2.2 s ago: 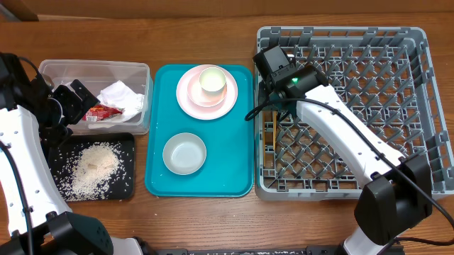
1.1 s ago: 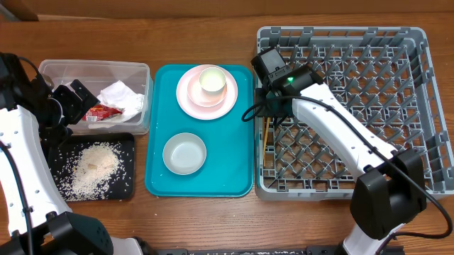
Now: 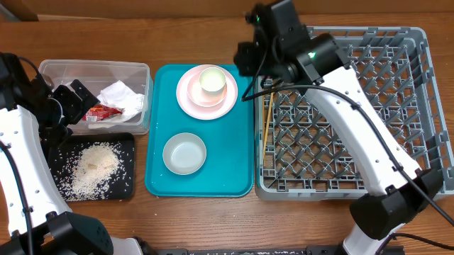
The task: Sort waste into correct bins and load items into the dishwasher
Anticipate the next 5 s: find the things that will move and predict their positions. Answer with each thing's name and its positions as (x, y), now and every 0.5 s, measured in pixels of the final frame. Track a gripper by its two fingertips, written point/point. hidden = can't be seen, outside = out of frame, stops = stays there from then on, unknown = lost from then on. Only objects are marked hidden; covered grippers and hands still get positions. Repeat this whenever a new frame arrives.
white cup: (212, 81) (212, 81) (212, 81) hidden hidden hidden hidden (266, 36) (260, 47) (258, 54) (263, 57)
robot's right gripper: (235, 65)/(247, 63) (212, 60)/(223, 55) (198, 85)/(206, 79) (202, 91)/(206, 88) (204, 90)/(205, 90) (205, 88)/(205, 88) (229, 57)/(230, 57) (281, 27)/(281, 27) (267, 40)/(267, 41) (263, 50)/(263, 50) (269, 54)/(269, 54)

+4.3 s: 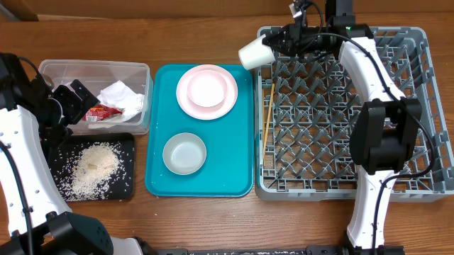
white cup: (257, 53) (261, 56) (265, 58) (271, 51) (277, 42) (284, 33) hidden hidden (287, 32) hidden (288, 32)
robot's right gripper: (263, 45)/(263, 46) (264, 53)/(264, 53) (277, 55)/(278, 55) (280, 55)/(280, 56) (284, 74)/(284, 74) (296, 57)/(296, 57) (262, 25)/(276, 24) (255, 33)/(263, 32) (267, 55)/(272, 54) (256, 23)/(262, 22) (264, 37)/(273, 36)

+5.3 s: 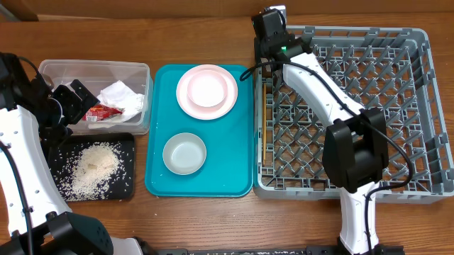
robot's right gripper: (271, 50)/(279, 48) (283, 69)/(291, 67) (300, 78)/(311, 75) (294, 72)/(294, 72) (285, 60)/(285, 60) (310, 63)/(310, 63) (319, 62)/(324, 63) (295, 41)/(311, 42) (290, 52)/(298, 52) (290, 54)/(296, 54) (291, 56)/(291, 56)

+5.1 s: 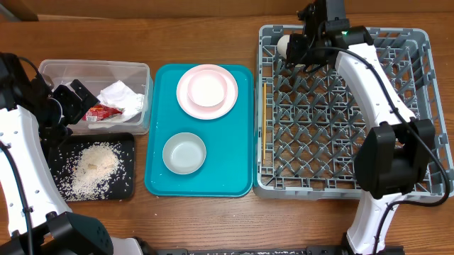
white cup: (293, 48) (272, 38) (258, 40) (260, 53) (276, 53) (273, 52) (268, 51) (276, 57) (277, 63) (277, 65) hidden
robot's right gripper: (288, 58)/(288, 58) (271, 45)/(271, 45) (260, 50)/(260, 50) (260, 63)/(260, 63) (280, 66)/(280, 66) (275, 59)/(275, 59) (274, 65)/(274, 65) (282, 79)/(286, 78) (296, 64)/(304, 63) (259, 88)/(272, 86) (258, 94)/(268, 93)

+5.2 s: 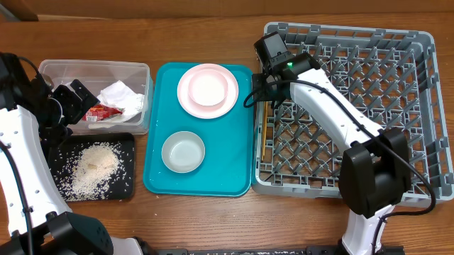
robot's right gripper: (261, 97)/(266, 96) (263, 101)/(264, 101) (263, 103)/(264, 103) (262, 104)/(265, 104) (220, 86)/(246, 85) (197, 105)/(220, 102) (196, 118)/(217, 111) (186, 113)/(201, 105) (183, 100)/(196, 93) (193, 110)/(202, 105) (203, 106)/(205, 105)

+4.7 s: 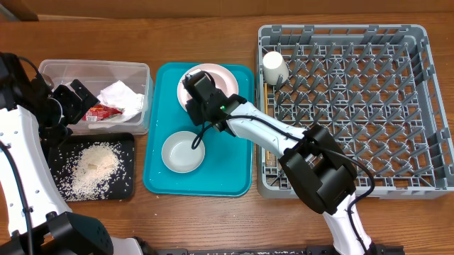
pink bowl: (208, 89) (211, 88) (233, 77) (272, 79) (274, 89) (274, 89) (276, 96) (289, 103) stops
robot's right gripper: (197, 110)/(204, 105) (205, 105)/(205, 105) (240, 78)/(240, 78) (299, 65)/(299, 65) (275, 82)/(275, 82) (276, 79)/(276, 80) (278, 85)/(279, 87) (296, 85)/(299, 89) (299, 89)/(305, 94) (272, 103)/(276, 103) (272, 95)/(278, 95)

